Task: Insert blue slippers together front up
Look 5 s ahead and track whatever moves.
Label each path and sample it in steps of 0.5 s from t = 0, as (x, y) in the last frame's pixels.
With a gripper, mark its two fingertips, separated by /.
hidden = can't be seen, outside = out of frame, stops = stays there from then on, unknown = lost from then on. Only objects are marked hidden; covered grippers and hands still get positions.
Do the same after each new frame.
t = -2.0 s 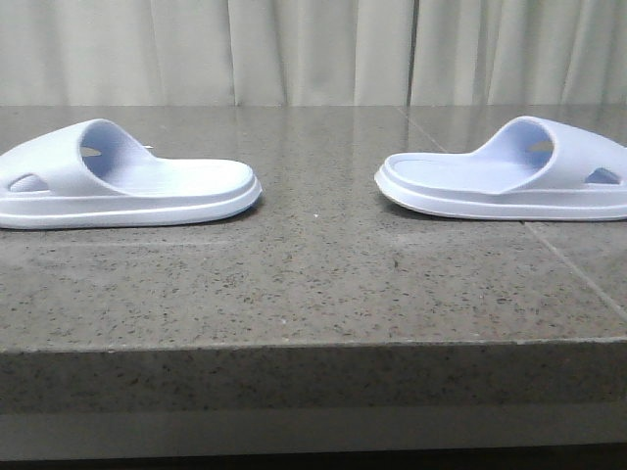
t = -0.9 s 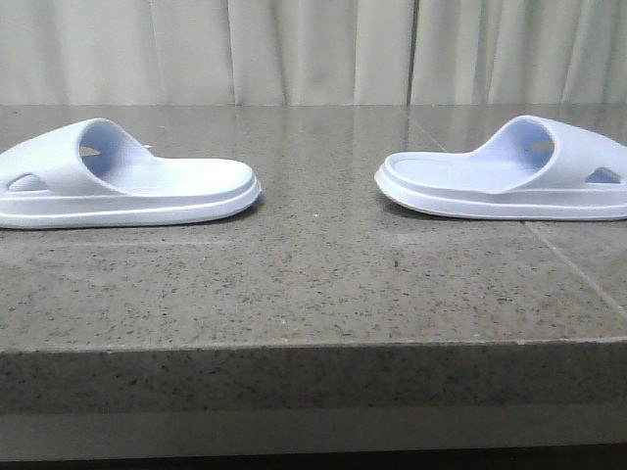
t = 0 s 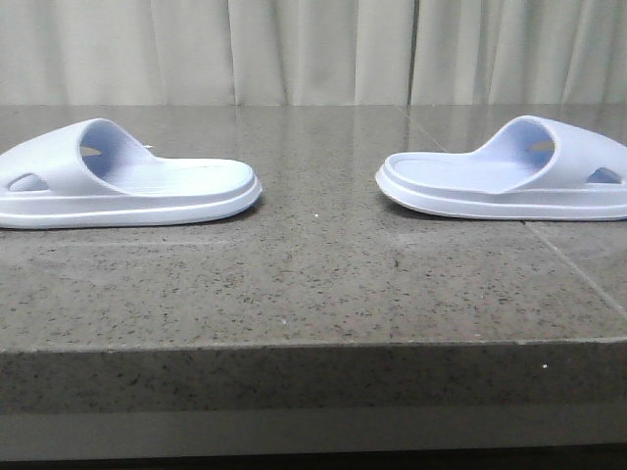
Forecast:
light blue slipper: (116, 182) (116, 182) (116, 182) (116, 182) (116, 182) (116, 182) (121, 179) (130, 181) (129, 146) stops
left gripper: outside outside outside outside outside outside (31, 156)/(0, 180) (26, 168)/(0, 191) (18, 71)/(0, 98) (8, 47)/(0, 74) (8, 47)/(0, 74)

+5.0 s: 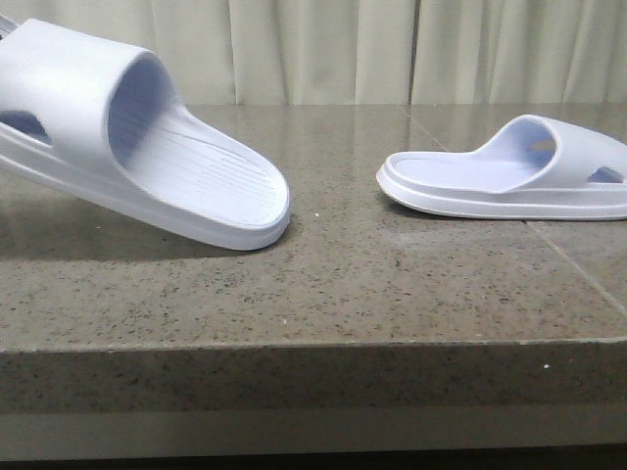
light blue slipper: (127, 142) (127, 142) (127, 142) (167, 144) (242, 159) (289, 189) (287, 195) (284, 196) (289, 194) stops
light blue slipper: (517, 176) (517, 176) (507, 174) (510, 130) (505, 79) (471, 107) (383, 140) (365, 148) (374, 148) (382, 148) (380, 149)
left gripper: (8, 47)/(0, 74) (8, 47)/(0, 74) (8, 47)/(0, 74) (52, 61)/(32, 85) (133, 106)/(97, 124) (175, 165)/(144, 182) (170, 181)/(141, 196) (168, 182)/(138, 197) (173, 179)/(143, 194) (178, 176)/(148, 191) outside
right gripper: outside outside (613, 147)/(625, 174) (615, 142)/(625, 166) outside (570, 41)/(605, 59) (480, 91)/(514, 110) (460, 105)/(495, 126) outside outside outside

